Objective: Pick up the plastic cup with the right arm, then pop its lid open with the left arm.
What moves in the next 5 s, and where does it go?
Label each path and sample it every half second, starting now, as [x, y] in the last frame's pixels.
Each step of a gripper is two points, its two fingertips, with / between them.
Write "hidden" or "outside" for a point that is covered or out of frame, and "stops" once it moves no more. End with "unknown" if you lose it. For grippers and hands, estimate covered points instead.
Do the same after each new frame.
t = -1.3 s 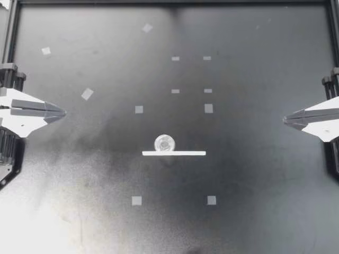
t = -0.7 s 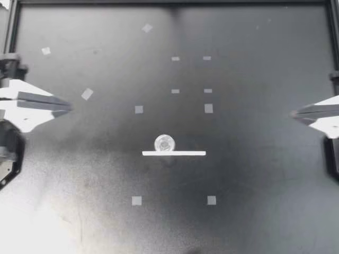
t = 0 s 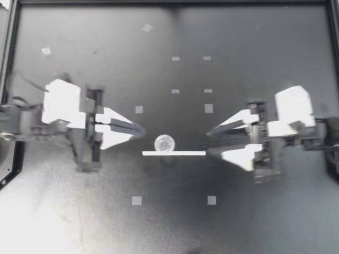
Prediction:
clear plastic cup: [165, 144] [165, 144] [165, 144] [165, 144] [167, 145] [169, 147] [169, 148] [169, 149] [173, 150] [192, 149] [178, 155]
clear plastic lid: [165, 143] [165, 143] [165, 143] [165, 143] [164, 145] [164, 147] [163, 148] [163, 149] [168, 150] [190, 148] [178, 154]
robot's left gripper: [137, 130]/[136, 130] [146, 139]/[146, 139] [150, 138]/[150, 138] [152, 139]/[152, 139] [155, 141]/[155, 141] [156, 142]/[156, 142] [155, 142]/[155, 142] [155, 142]/[155, 142] [150, 144]/[150, 144] [129, 130]/[120, 148] [156, 152]/[149, 153]
robot's right gripper: [215, 154]/[214, 127] [184, 167]/[187, 138] [177, 159]/[183, 131] [170, 161]/[176, 133] [166, 161]/[172, 133] [167, 163]/[173, 134] [168, 161]/[170, 141] [170, 158]/[171, 144] [169, 156]/[170, 144] [203, 152]/[201, 137] [179, 164]/[176, 149]

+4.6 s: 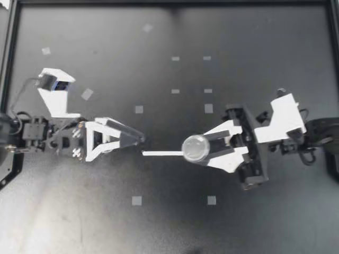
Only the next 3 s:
clear plastic cup: [195, 149] [174, 156] [182, 164] [196, 156] [194, 161] stops
clear plastic lid: [195, 148] [174, 155] [210, 187] [174, 200] stops
robot's left gripper: [134, 134]/[125, 142] [156, 152]/[150, 153] [152, 149]/[138, 152] [141, 136]/[131, 169] stops
robot's right gripper: [201, 156]/[198, 142] [179, 164]/[175, 150] [184, 171]/[181, 159] [195, 166]/[191, 151] [194, 170]/[189, 156] stops

